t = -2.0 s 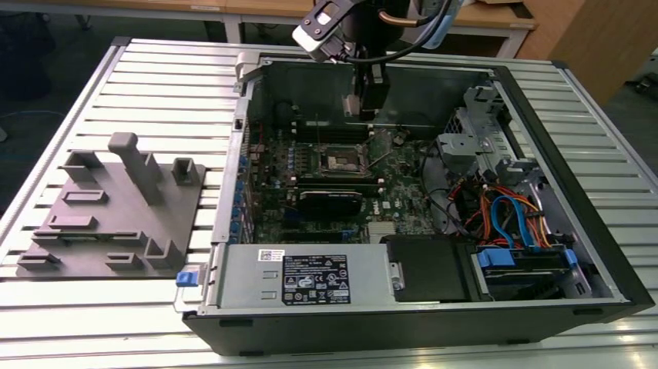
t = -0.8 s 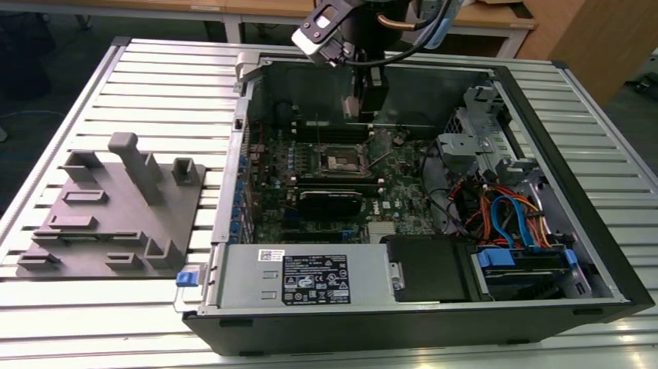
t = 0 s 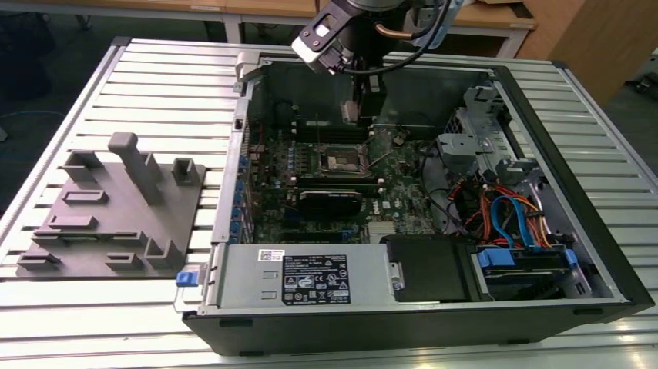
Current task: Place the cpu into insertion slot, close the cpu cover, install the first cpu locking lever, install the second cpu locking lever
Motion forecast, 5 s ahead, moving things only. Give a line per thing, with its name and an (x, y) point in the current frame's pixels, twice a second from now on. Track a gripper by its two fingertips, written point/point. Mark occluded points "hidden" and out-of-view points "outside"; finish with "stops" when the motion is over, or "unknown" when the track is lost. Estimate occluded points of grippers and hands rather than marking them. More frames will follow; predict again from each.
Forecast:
silver cpu chip: (359, 112) (359, 113) (358, 113) (358, 114) (356, 117) (355, 121) (353, 125) (353, 128) stops
gripper: (361, 132)/(357, 111) (360, 132)/(357, 112) (360, 132)/(357, 112) (360, 133)/(357, 112) (358, 136)/(355, 115) (357, 140)/(354, 119) (356, 143)/(353, 123) stops

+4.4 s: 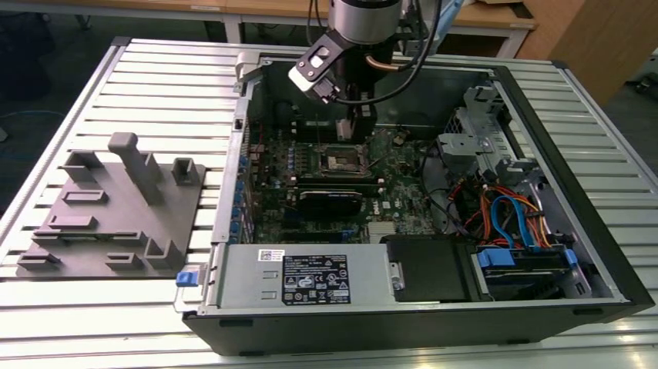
silver cpu chip: (353, 130) (353, 130) (352, 131) (352, 132) (351, 133) (349, 136) (347, 140) (347, 144) (346, 148) (345, 152) (344, 155)
gripper: (355, 148)/(352, 127) (354, 149)/(352, 128) (354, 149)/(352, 129) (354, 149)/(351, 129) (354, 151)/(351, 130) (351, 154)/(349, 134) (349, 158)/(346, 138) (348, 161)/(346, 141) (347, 165)/(345, 145) (347, 168)/(344, 148) (346, 171)/(344, 151)

